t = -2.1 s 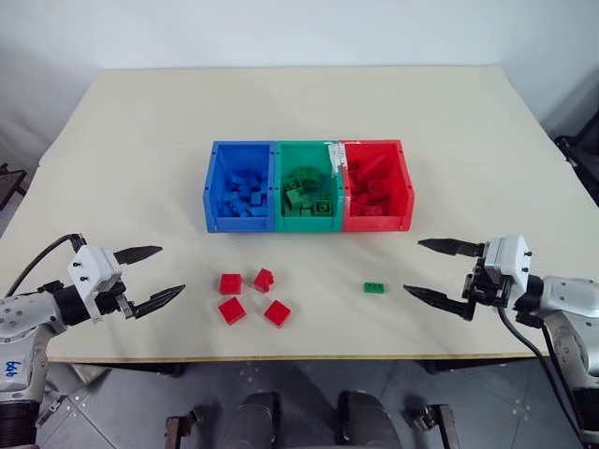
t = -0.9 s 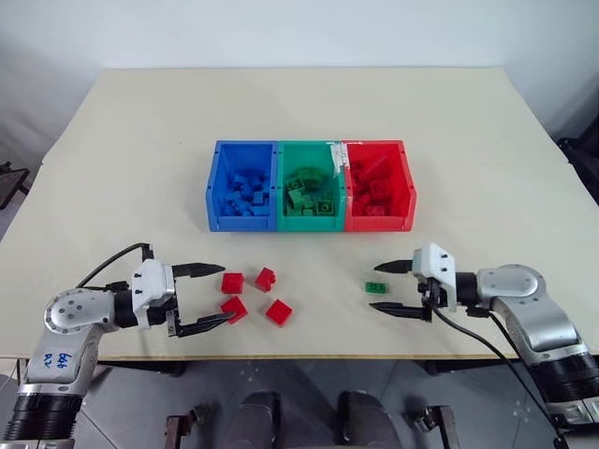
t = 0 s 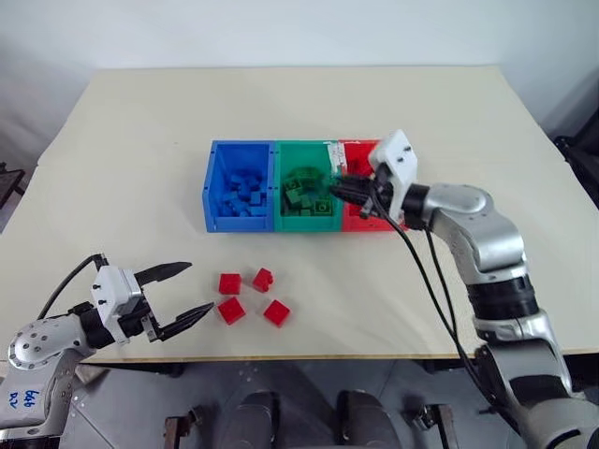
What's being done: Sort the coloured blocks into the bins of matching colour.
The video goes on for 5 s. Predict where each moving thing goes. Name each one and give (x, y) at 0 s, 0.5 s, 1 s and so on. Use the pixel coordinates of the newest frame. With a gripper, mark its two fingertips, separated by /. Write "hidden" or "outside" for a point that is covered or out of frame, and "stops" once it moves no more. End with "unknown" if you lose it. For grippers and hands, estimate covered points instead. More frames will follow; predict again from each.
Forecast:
green block: (333, 183) (313, 184) (313, 194) (314, 195) (318, 195) (321, 195) (324, 195) hidden hidden hidden (327, 195)
red square block: (276, 313) (274, 315) (273, 316) (274, 314) (278, 313) (279, 313) (295, 292) (337, 229) (371, 176) (364, 187) (372, 189)
left gripper: (193, 264)/(214, 303) (186, 258)/(210, 295) (176, 257)/(200, 293) (165, 259)/(184, 297) (225, 275)/(229, 315) (270, 290)/(260, 327) (303, 282)/(294, 305) (342, 219)/(343, 235) (368, 161)/(380, 177) (299, 159)/(319, 203) (181, 244)/(200, 285)
right gripper: (334, 178)/(329, 189) (333, 182)/(321, 206) (366, 214)/(353, 254) (405, 256)/(398, 304) (413, 268)/(405, 317) (422, 279)/(411, 330) (435, 275)/(416, 323) (462, 254)/(428, 292) (480, 235)/(433, 265) (440, 233)/(406, 271) (388, 262)/(384, 314)

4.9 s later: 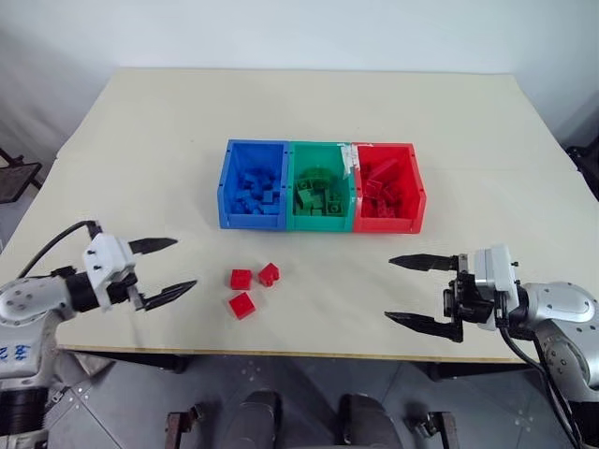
small red studded block: (269, 275) (265, 275) (265, 275) (283, 257) (343, 191) (387, 178) (391, 196) stops
left gripper: (178, 240)/(197, 282) (211, 261)/(221, 302) (265, 263)/(270, 295) (279, 252)/(284, 266) (337, 187)/(344, 202) (374, 160)/(387, 181) (320, 178)/(338, 211) (203, 222)/(224, 259) (193, 262)/(212, 302) (232, 294)/(248, 336) (238, 284)/(256, 319)
right gripper: (388, 261)/(384, 313) (390, 271)/(387, 323) (398, 283)/(390, 335) (408, 279)/(394, 328) (458, 260)/(423, 298) (482, 256)/(434, 287) (456, 252)/(416, 288) (396, 252)/(382, 301) (384, 263)/(378, 315) (389, 269)/(384, 319) (392, 269)/(387, 320)

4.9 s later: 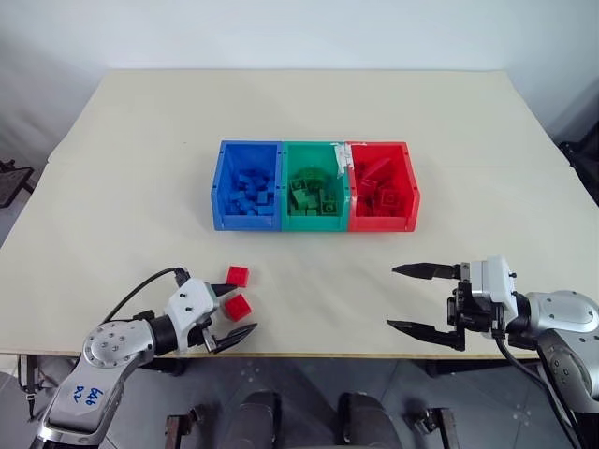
red square block: (237, 308) (240, 290) (312, 209) (367, 185) (376, 199) (375, 199) (374, 200) (371, 200) (379, 201) (379, 200) (372, 202)
red square block: (238, 276) (242, 270) (246, 266) hidden hidden hidden (241, 268) (239, 268) (256, 244) (358, 182) (377, 187)
left gripper: (238, 286)/(257, 324) (238, 276)/(251, 300) (311, 198)/(323, 218) (361, 170)/(371, 195) (331, 181)/(348, 212) (268, 210)/(288, 244) (206, 240)/(228, 275) (235, 250)/(248, 279) (259, 232)/(271, 254) (363, 169)/(375, 193) (362, 159)/(375, 190)
right gripper: (391, 269)/(387, 321) (396, 266)/(387, 317) (449, 255)/(416, 290) (474, 256)/(428, 283) (456, 259)/(417, 291) (422, 261)/(399, 301) (387, 263)/(380, 311) (389, 269)/(382, 318) (401, 267)/(388, 315) (448, 259)/(415, 296) (456, 254)/(415, 288)

